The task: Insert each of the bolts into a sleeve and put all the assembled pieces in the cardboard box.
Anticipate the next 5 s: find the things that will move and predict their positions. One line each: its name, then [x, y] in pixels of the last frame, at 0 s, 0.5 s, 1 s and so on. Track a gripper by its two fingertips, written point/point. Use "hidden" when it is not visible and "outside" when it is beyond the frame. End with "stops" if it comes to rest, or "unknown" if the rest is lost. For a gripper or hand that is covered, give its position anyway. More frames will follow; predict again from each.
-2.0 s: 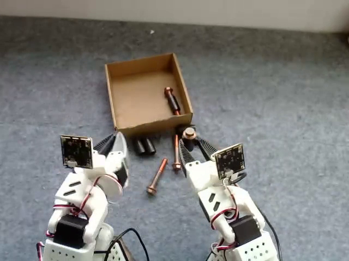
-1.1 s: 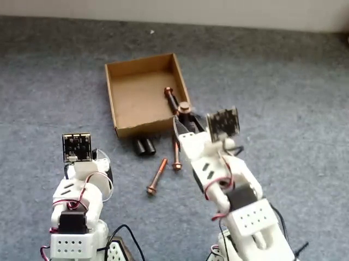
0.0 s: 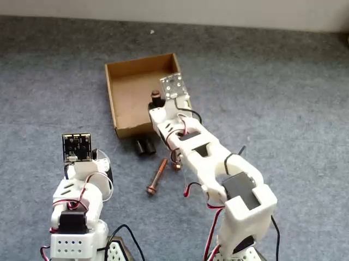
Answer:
black sleeve: [149, 146] [149, 146] [149, 146] hidden hidden hidden [161, 151] hidden hidden hidden hidden
left gripper: [94, 150]/[98, 150] [94, 150]/[98, 150] [94, 150]/[98, 150] [94, 150]/[98, 150] [94, 150]/[98, 150] [94, 150]/[98, 150] [94, 150]/[98, 150] [94, 150]/[98, 150] [94, 150]/[98, 150] [105, 147]/[109, 147] [121, 145]/[125, 146]
right gripper: [150, 104]/[165, 100] [154, 111]/[169, 105] [156, 119]/[172, 114] [147, 145]/[161, 137] [143, 148]/[156, 141] [146, 151]/[156, 145] [154, 149]/[164, 144] [181, 153]/[191, 149] [207, 157]/[218, 155] [219, 151]/[230, 152] [223, 150]/[234, 152]

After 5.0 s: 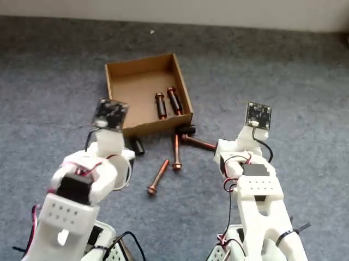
black sleeve: hidden hidden hidden hidden hidden hidden [244, 141] [223, 142] [209, 145] [183, 154] [175, 159]
copper bolt: [198, 142] [198, 142] [198, 142] [200, 146] [196, 155] [188, 159] [181, 158] [170, 151] [158, 138] [145, 129] [147, 132]
left gripper: [121, 145]/[125, 146] [151, 143]/[158, 145] [172, 140]/[183, 142] [182, 140]/[195, 139] [186, 144]/[196, 142] [183, 145]/[192, 144] [177, 144]/[185, 144] [164, 136]/[173, 136] [152, 128]/[161, 127] [134, 119]/[145, 116] [135, 121]/[147, 118]
right gripper: [223, 150]/[234, 152] [227, 148]/[238, 151] [234, 146]/[245, 150] [237, 145]/[248, 150] [237, 145]/[248, 150] [237, 143]/[248, 147] [237, 138]/[250, 142] [216, 138]/[230, 138] [202, 140]/[215, 137] [175, 153]/[188, 146] [166, 158]/[178, 149]

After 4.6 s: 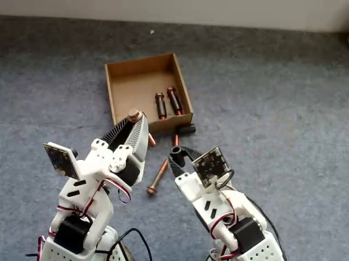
black sleeve: [178, 156] [174, 160] [170, 163] [168, 163] [168, 158] [169, 154] [180, 153] [179, 144] [166, 128] [153, 112] [148, 107]
copper bolt: [142, 128] [149, 132] [155, 137] [158, 141] [162, 146] [167, 149] [180, 149] [179, 141] [166, 125] [152, 110] [148, 105]
left gripper: [130, 117]/[142, 114] [136, 122]/[149, 119] [142, 126]/[155, 124] [147, 130]/[159, 128] [153, 139]/[165, 139] [155, 144]/[175, 149] [120, 141]/[133, 145] [97, 141]/[100, 142] [96, 146]/[100, 146] [95, 150]/[99, 151] [92, 151]/[96, 152]
right gripper: [170, 156]/[182, 147] [165, 159]/[177, 150] [160, 162]/[173, 152] [159, 162]/[172, 151] [161, 157]/[173, 147] [162, 152]/[175, 142] [172, 150]/[186, 142] [171, 141]/[185, 135] [158, 127]/[172, 120] [145, 112]/[158, 106] [140, 114]/[153, 108]

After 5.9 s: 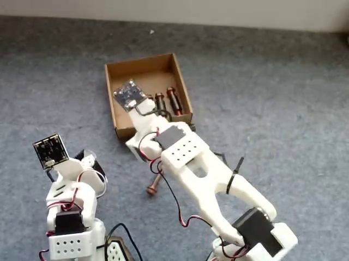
copper bolt: [158, 177] [158, 177] [158, 177] [158, 177] [158, 177] [158, 177] [158, 177] [158, 177] [158, 177] [158, 176] [156, 167]
left gripper: [84, 150]/[88, 150] [84, 150]/[88, 150] [84, 150]/[88, 150] [84, 149]/[88, 150] [85, 150]/[89, 150] [89, 156]/[93, 156] [109, 154]/[113, 156] [125, 158]/[132, 161] [140, 163]/[149, 167] [155, 168]/[166, 173] [153, 160]/[163, 164]
right gripper: [139, 139]/[152, 130] [132, 149]/[145, 139] [134, 152]/[145, 144] [157, 152]/[167, 147] [190, 152]/[201, 148] [207, 153]/[219, 151] [212, 152]/[224, 150] [214, 151]/[226, 150] [216, 151]/[227, 150] stops

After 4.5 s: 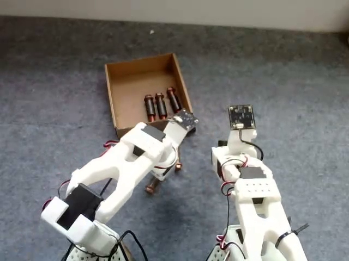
copper bolt: [158, 176] [156, 167] [146, 161] [126, 161] stops
left gripper: [155, 168]/[166, 173] [153, 160]/[163, 164] [143, 155]/[150, 156] [119, 158]/[125, 153] [113, 159]/[122, 150] [111, 157]/[122, 153] [110, 154]/[120, 157] [110, 151]/[118, 161] [117, 153]/[121, 165] [124, 157]/[124, 169] [129, 157]/[127, 168]

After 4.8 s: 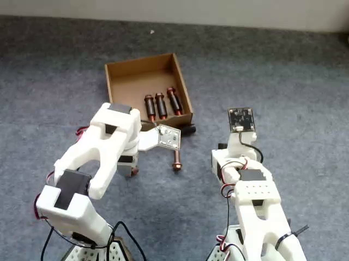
black sleeve: [223, 151] [223, 151] [223, 151] [221, 148] [210, 148] [192, 152] [174, 157] [160, 161] [161, 159] [166, 156] [164, 156]
copper bolt: [124, 161] hidden hidden hidden hidden hidden hidden [155, 130] stops
left gripper: [129, 159]/[126, 171] [130, 155]/[128, 163] [125, 142]/[128, 148] [123, 130]/[130, 136] [126, 120]/[135, 124] [134, 120]/[144, 124] [141, 120]/[153, 123] [148, 121]/[161, 124] stops
right gripper: [217, 153]/[229, 152] [217, 153]/[229, 152] [217, 153]/[229, 152] [215, 149]/[228, 147] [202, 148]/[216, 145] [184, 152]/[197, 147] [166, 157]/[178, 149] [151, 161]/[163, 150] [153, 159]/[164, 148] [159, 156]/[170, 145] [156, 156]/[167, 145]

